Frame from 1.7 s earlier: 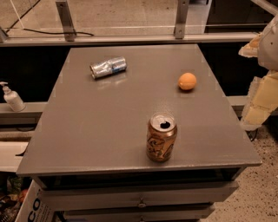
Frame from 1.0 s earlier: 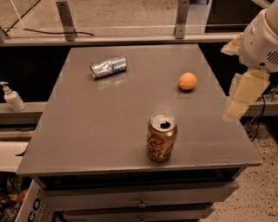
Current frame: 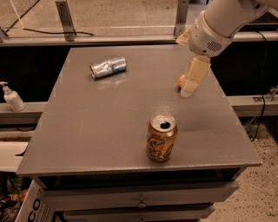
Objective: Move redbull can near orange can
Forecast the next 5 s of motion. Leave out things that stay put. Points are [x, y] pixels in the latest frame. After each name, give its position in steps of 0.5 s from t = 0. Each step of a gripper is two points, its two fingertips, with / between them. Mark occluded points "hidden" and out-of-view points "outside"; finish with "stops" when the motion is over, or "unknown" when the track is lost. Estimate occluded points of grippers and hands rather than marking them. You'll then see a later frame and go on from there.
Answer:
robot gripper: [185, 95]/[177, 41] [181, 94]/[172, 41] [169, 92]/[160, 41] [153, 91]/[143, 42] [138, 90]/[126, 42] [125, 88]/[117, 42] [118, 86]/[114, 43] [114, 83]/[113, 47] [113, 78]/[114, 54] [113, 73]/[114, 59] [116, 73]/[117, 60]

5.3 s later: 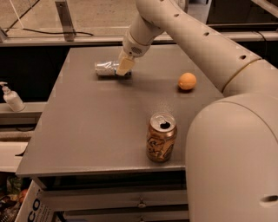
silver redbull can: [113, 69] [121, 71] [133, 76] [149, 82] [162, 85] [174, 90] [184, 98] [185, 107] [182, 116] [177, 122] [175, 126]
robot gripper: [119, 74]/[120, 61] [129, 78]/[128, 63] [142, 82]/[141, 67] [157, 89]/[156, 72] [171, 93]/[169, 75] [184, 97]/[180, 79] [194, 105]/[190, 87] [195, 115]/[190, 96] [193, 123]/[187, 103] [189, 129]/[183, 109] [185, 132]/[179, 112]

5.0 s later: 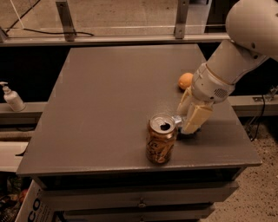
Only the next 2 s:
silver redbull can: [175, 126] [172, 123] [172, 120] stops
robot gripper: [185, 132]/[179, 112] [184, 132]/[176, 106] [188, 139]/[173, 96] [194, 136]/[177, 88] [200, 133]/[181, 81]

